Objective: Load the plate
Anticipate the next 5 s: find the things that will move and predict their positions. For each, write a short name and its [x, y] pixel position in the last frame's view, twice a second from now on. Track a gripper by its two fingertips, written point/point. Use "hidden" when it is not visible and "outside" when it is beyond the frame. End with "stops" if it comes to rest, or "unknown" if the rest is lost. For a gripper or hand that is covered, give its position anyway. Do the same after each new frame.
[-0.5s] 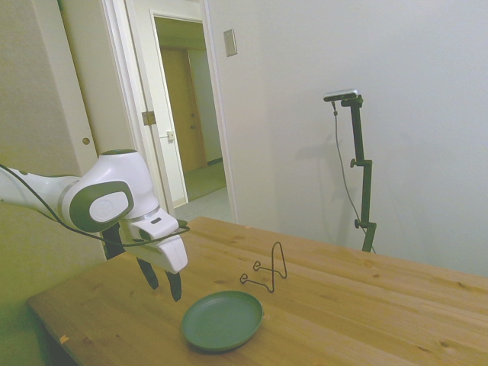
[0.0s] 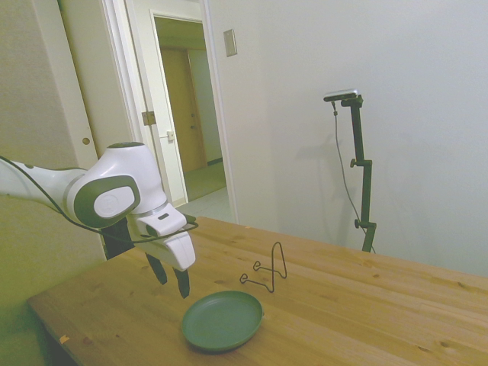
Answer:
green plate: [222, 321] [222, 321] [222, 321] [222, 321] [222, 321] [222, 321] [222, 321] [221, 321] [221, 321] [217, 318] [215, 307]
gripper: [185, 292]/[165, 280] [232, 285]/[209, 272] [268, 321]/[239, 302] [267, 342]/[240, 319] [262, 347]/[237, 324] [258, 342]/[234, 319] [257, 343]/[233, 320] [253, 343]/[236, 325] [248, 338]/[240, 330] [244, 331]/[244, 331] [238, 316]/[238, 316]

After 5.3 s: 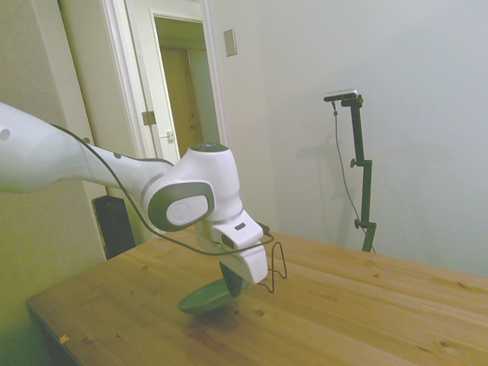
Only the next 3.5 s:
green plate: [214, 295] [205, 267] [218, 249] [229, 237] [243, 233] [256, 236] [258, 246] [258, 249]
gripper: [235, 292]/[235, 292] [224, 260]/[224, 260] [228, 224]/[228, 224] [240, 215]/[240, 215] [251, 204]/[251, 204] [262, 208]/[262, 208] [263, 217]/[263, 217] [263, 221]/[263, 221]

